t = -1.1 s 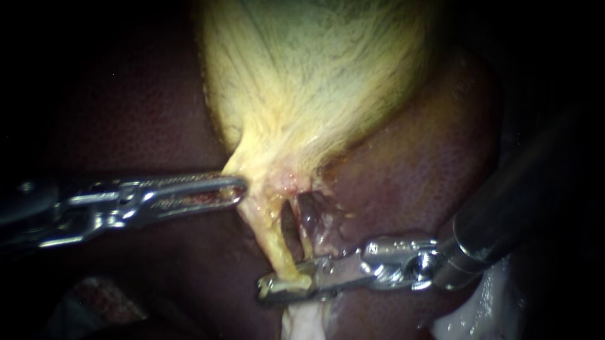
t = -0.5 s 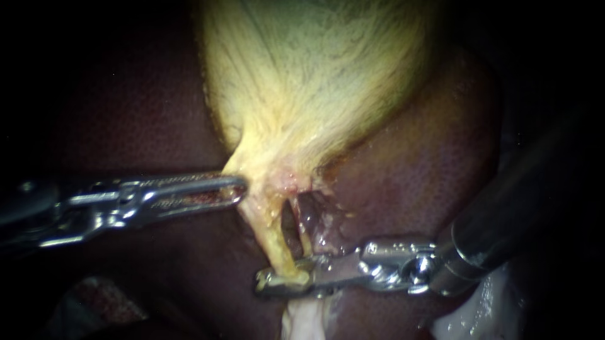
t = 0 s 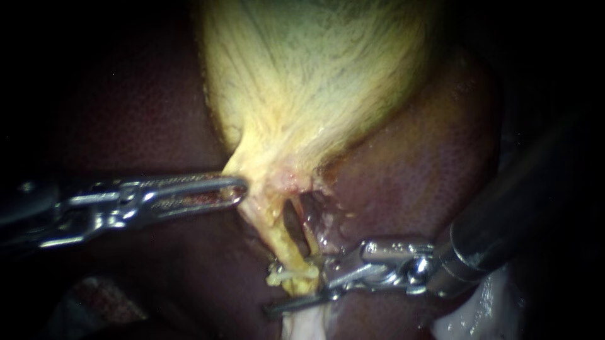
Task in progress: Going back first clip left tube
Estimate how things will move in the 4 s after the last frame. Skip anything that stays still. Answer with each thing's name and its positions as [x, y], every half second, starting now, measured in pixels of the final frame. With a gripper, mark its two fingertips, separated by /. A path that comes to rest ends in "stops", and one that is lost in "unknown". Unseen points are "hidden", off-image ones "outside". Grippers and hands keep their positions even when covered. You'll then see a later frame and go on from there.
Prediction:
pale plastic surgical clip: [291, 275] [285, 274] [279, 263] [280, 264] [281, 266] [282, 266] [280, 265] [283, 264] [287, 263]
left gripper: [246, 182]/[243, 194] [246, 182]/[243, 194] [246, 183]/[243, 195] [245, 184]/[243, 195] [245, 184]/[242, 195] [243, 185]/[240, 196] [244, 185]/[241, 196] [251, 183]/[248, 195] [259, 182]/[256, 194]
right gripper: [272, 264]/[265, 310] [272, 263]/[266, 314] [275, 246]/[263, 300] [284, 244]/[275, 298] [292, 241]/[288, 296] [321, 226]/[319, 283] [359, 199]/[358, 260] [364, 192]/[363, 256] [365, 192]/[365, 257]

